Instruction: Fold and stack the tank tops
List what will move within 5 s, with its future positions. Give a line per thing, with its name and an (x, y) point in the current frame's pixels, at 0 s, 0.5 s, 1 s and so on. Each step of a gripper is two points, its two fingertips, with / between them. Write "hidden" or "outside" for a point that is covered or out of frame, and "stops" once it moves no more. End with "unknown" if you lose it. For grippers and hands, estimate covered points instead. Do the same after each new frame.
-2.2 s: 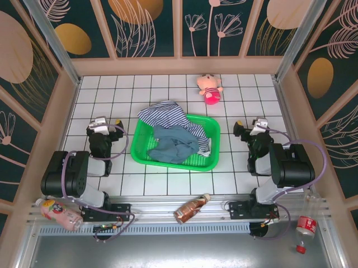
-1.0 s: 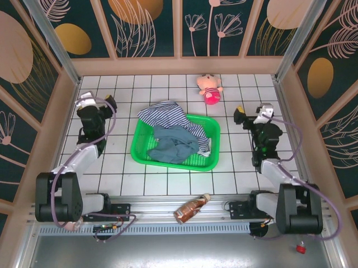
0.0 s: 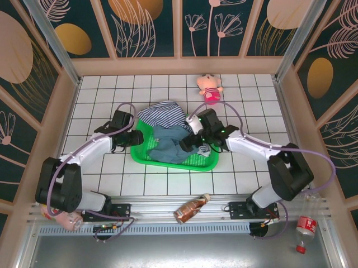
blue tank top: (173, 145) (169, 141) (172, 119) (197, 103) (203, 117) (190, 142) (189, 144) (187, 146) (186, 147) (188, 143) (190, 139)
green plastic basket: (175, 141) (173, 137) (165, 126) (148, 112) (135, 99) (125, 87) stops
navy and white striped tank top: (175, 123) (172, 119) (161, 110) (146, 99) (134, 89) (123, 77) stops
robot's left gripper: (131, 140)/(140, 138) (134, 137)/(137, 136) (127, 126)/(129, 126) (110, 113)/(112, 113) (92, 101)/(95, 102) (85, 91)/(92, 92) (76, 89)/(95, 90) (115, 108)/(133, 106) (152, 151)/(165, 149) (164, 156)/(166, 156) (162, 124)/(162, 124)
robot's right gripper: (182, 143)/(195, 132) (179, 143)/(184, 138) (176, 104)/(177, 103) (204, 66)/(206, 64) (202, 96)/(204, 95) (190, 124)/(190, 124) (188, 132)/(190, 131) (192, 142)/(199, 138) (195, 148)/(202, 145) (191, 142)/(192, 142) (202, 119)/(202, 119)

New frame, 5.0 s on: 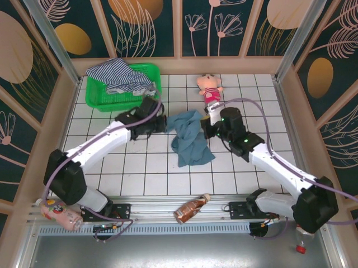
blue tank top: (190, 139) (177, 85) (178, 104) (170, 139) (165, 142) (164, 142) (163, 141) (164, 140) (166, 141) (167, 143) (167, 145)
robot's left gripper: (162, 125)/(163, 125) (138, 56)/(138, 56) (124, 67)/(125, 67) (137, 113)/(138, 113) (137, 105)/(144, 105) (138, 123)/(150, 121) (148, 162)/(161, 159) (160, 168)/(164, 167) (155, 158)/(156, 157) (143, 146)/(143, 145) (139, 139)/(139, 139)
robot's right gripper: (202, 120)/(202, 120) (218, 80)/(218, 80) (210, 89)/(211, 89) (194, 123)/(196, 121) (191, 151)/(198, 146) (188, 160)/(193, 157) (191, 147)/(192, 146) (193, 147)/(195, 146) (198, 150)/(199, 149) (200, 154)/(201, 153) (205, 150)/(206, 149)

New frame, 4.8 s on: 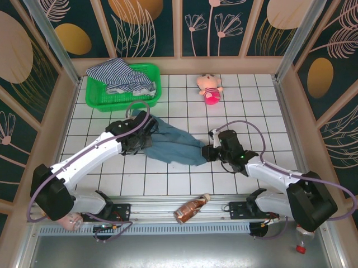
blue tank top: (168, 142) (165, 148) (173, 146) (177, 145) (178, 145) (180, 144) (181, 139) (183, 133) (187, 110) (192, 84) (193, 92)
robot's left gripper: (142, 142)/(142, 142) (140, 136)/(141, 136) (164, 122)/(165, 122) (161, 121)/(174, 121) (156, 162)/(165, 161) (159, 156)/(165, 155) (161, 156)/(161, 156) (162, 127)/(163, 127) (139, 57)/(140, 57) (136, 46)/(136, 46) (138, 68)/(138, 67)
robot's right gripper: (202, 150)/(204, 150) (206, 153)/(206, 153) (213, 149)/(213, 149) (221, 154)/(221, 154) (221, 154)/(221, 154) (221, 152)/(221, 152) (221, 152)/(221, 152) (227, 133)/(227, 133) (250, 75)/(250, 75) (244, 50)/(244, 50) (244, 74)/(244, 74)

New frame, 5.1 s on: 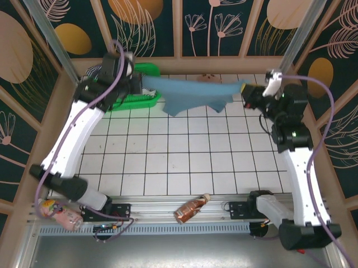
blue tank top: (193, 94) (182, 124) (159, 104) (145, 96) (174, 124) (200, 146) (202, 149) (208, 151) (206, 151) (194, 150) (184, 145)
robot's left gripper: (136, 81)/(137, 81) (124, 110)/(125, 110) (99, 68)/(100, 68) (75, 82)/(75, 82) (176, 132)/(176, 132) (234, 171)/(234, 171) (245, 172)/(250, 176) (206, 147)/(217, 152) (167, 156)/(178, 158) (153, 158)/(164, 158) (137, 157)/(150, 155)
robot's right gripper: (244, 84)/(244, 84) (236, 115)/(237, 115) (213, 71)/(214, 71) (191, 64)/(191, 64) (227, 103)/(228, 103) (235, 105)/(235, 105) (240, 110)/(240, 110) (249, 113)/(258, 112) (233, 116)/(243, 118) (208, 129)/(217, 131) (192, 119)/(201, 120)

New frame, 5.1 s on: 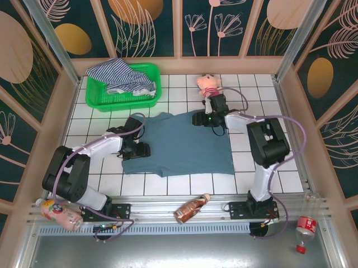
blue tank top: (182, 143) (182, 143) (182, 143) (182, 143) (182, 143) (181, 141) (180, 139) (179, 139) (181, 137) (182, 136) (183, 135)
robot's left gripper: (133, 156)/(147, 154) (129, 160)/(142, 155) (156, 172)/(168, 167) (161, 176)/(168, 173) (164, 174)/(165, 173) (163, 170)/(163, 170) (162, 159)/(162, 159) (161, 153)/(161, 153) (162, 148)/(163, 148) (165, 145)/(165, 145) (165, 142)/(167, 142)
robot's right gripper: (194, 120)/(204, 121) (214, 141)/(224, 146) (228, 157)/(236, 165) (228, 168)/(233, 174) (229, 170)/(229, 171) (231, 164)/(231, 164) (229, 153)/(229, 153) (228, 147)/(228, 147) (228, 144)/(228, 144) (229, 142)/(230, 142) (232, 136)/(236, 141)

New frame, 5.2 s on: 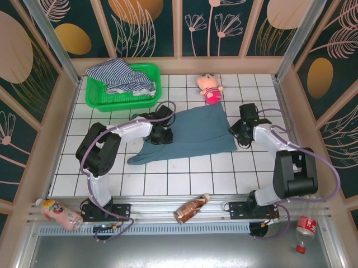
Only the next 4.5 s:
blue tank top: (184, 135) (184, 135) (182, 135) (182, 135) (183, 134) (183, 135) (182, 135) (184, 147) (189, 150) (191, 152)
robot's left gripper: (165, 141)/(169, 141) (160, 134)/(170, 133) (140, 167)/(151, 164) (132, 164)/(141, 161) (131, 160)/(140, 158) (140, 147)/(149, 144) (150, 154)/(159, 152) (150, 167)/(158, 164) (153, 152)/(164, 150) (161, 125)/(171, 124)
robot's right gripper: (233, 132)/(239, 138) (225, 135)/(228, 138) (222, 139)/(225, 142) (223, 141)/(225, 143) (225, 142)/(227, 144) (222, 139)/(226, 143) (221, 147)/(225, 151) (226, 157)/(230, 162) (234, 148)/(241, 155) (231, 124)/(241, 127)

